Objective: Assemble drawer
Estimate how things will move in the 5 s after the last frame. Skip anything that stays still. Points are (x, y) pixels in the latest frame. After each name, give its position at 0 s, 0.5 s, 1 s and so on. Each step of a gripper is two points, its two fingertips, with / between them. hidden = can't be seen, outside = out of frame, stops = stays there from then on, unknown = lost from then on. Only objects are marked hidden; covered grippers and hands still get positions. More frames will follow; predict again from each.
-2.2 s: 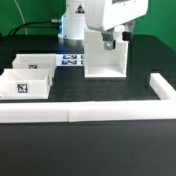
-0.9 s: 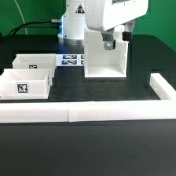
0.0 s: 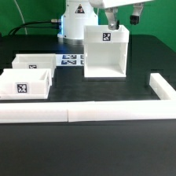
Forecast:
white drawer housing: (106, 51) (106, 51) (106, 51) (106, 51) (106, 51) (106, 51) (106, 51) (106, 51) (105, 53) (105, 57) (104, 61)
gripper: (116, 28)/(133, 24) (113, 26)/(132, 23) (111, 20)/(135, 18) (109, 21)/(134, 18) (111, 23)/(137, 22) (112, 27)/(137, 25) (113, 33)/(137, 32) (120, 33)/(129, 33) (124, 33)/(126, 33) (125, 34)/(126, 33) (126, 41)/(128, 41)

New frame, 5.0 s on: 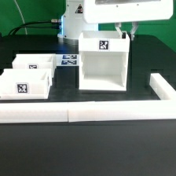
white drawer housing: (104, 61) (104, 69) (103, 72) (108, 70) (117, 68) (126, 67) (133, 66) (138, 69) (143, 75) (145, 76) (145, 76)
gripper: (126, 41)/(128, 41) (128, 50)/(130, 50) (130, 51)/(132, 51) (133, 50)/(135, 50) (140, 51)/(142, 51) (146, 50)/(147, 50) (146, 51)/(147, 51) (150, 55)/(150, 55) (159, 62)/(160, 62) (159, 61)/(162, 63) (155, 59)/(168, 65)

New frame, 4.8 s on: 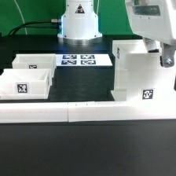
gripper: (156, 60)/(166, 64) (153, 58)/(170, 64) (141, 42)/(163, 42) (124, 39)/(157, 36) (117, 38)/(152, 32) (90, 33)/(124, 30) (82, 37)/(116, 34) (56, 44)/(88, 41) (52, 53)/(83, 50) (44, 60)/(75, 56) (41, 66)/(71, 62)

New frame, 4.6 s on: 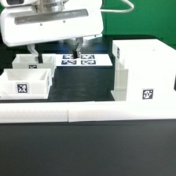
white drawer with knob: (24, 84) (24, 84) (24, 84) (24, 84) (24, 84) (24, 84) (24, 84) (26, 83) (33, 79) (40, 79) (52, 82)
gripper: (43, 62)/(73, 58) (41, 66)/(71, 62) (35, 69)/(63, 66) (33, 80)/(61, 78) (33, 85)/(61, 84) (39, 85)/(56, 84) (47, 84)/(49, 84) (49, 82)/(51, 82) (55, 76)/(57, 76) (55, 77)/(57, 76) (60, 78)/(62, 77)

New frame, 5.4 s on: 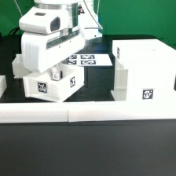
white drawer with knob: (54, 83) (67, 84) (68, 84) (81, 86) (80, 87) (86, 89) (90, 90) (93, 90) (95, 91) (96, 92) (98, 93)
gripper: (58, 78)/(59, 77) (62, 79)/(63, 78) (62, 80)/(62, 79) (71, 82)/(71, 81) (70, 82)/(70, 81) (77, 85)/(77, 84) (76, 85)/(76, 84) (80, 84)/(80, 84) (81, 85)/(81, 84) (82, 86)/(82, 85) (84, 88)/(84, 87)

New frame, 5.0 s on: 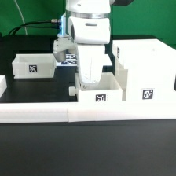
white drawer with knob: (98, 93) (98, 93) (99, 94) (100, 94) (103, 93) (105, 93) (108, 93) (112, 93) (114, 93) stops
gripper: (84, 88)/(84, 87) (84, 89)/(84, 88) (85, 89)/(85, 88) (86, 89)/(86, 88) (90, 88)/(89, 88) (91, 89)/(90, 88) (95, 89)/(94, 88) (96, 89)/(96, 88) (98, 89)/(97, 87) (100, 84)/(96, 74) (91, 70)/(88, 60)

